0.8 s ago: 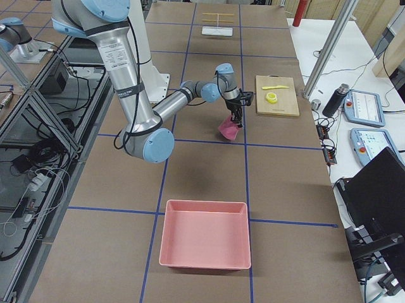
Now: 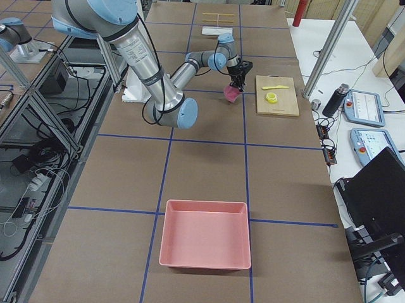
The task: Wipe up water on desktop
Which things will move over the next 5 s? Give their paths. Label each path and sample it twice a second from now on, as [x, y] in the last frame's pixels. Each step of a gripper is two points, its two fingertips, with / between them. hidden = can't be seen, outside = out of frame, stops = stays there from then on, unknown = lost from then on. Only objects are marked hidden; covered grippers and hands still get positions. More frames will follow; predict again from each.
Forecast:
pink cloth: [232, 94] [227, 99] [222, 104] [217, 109] [211, 150] [204, 194] [200, 235] [214, 244] stops
robot's right gripper: [242, 91]/[241, 92] [238, 82]/[238, 82] [239, 86]/[239, 87] [232, 106]/[232, 107] [209, 146]/[209, 146] [208, 194]/[208, 195] [216, 230]/[216, 231] [229, 231]/[231, 241] [249, 189]/[253, 211] [230, 190]/[232, 212] [222, 205]/[222, 227]

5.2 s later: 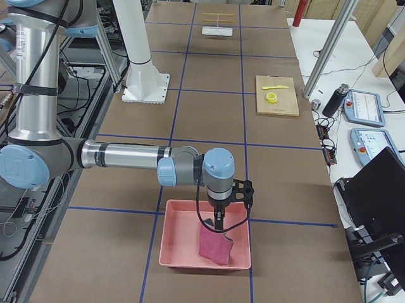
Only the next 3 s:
robot's right gripper: [220, 203]/[220, 225] [211, 200]/[208, 224] [212, 206]/[210, 230] stops

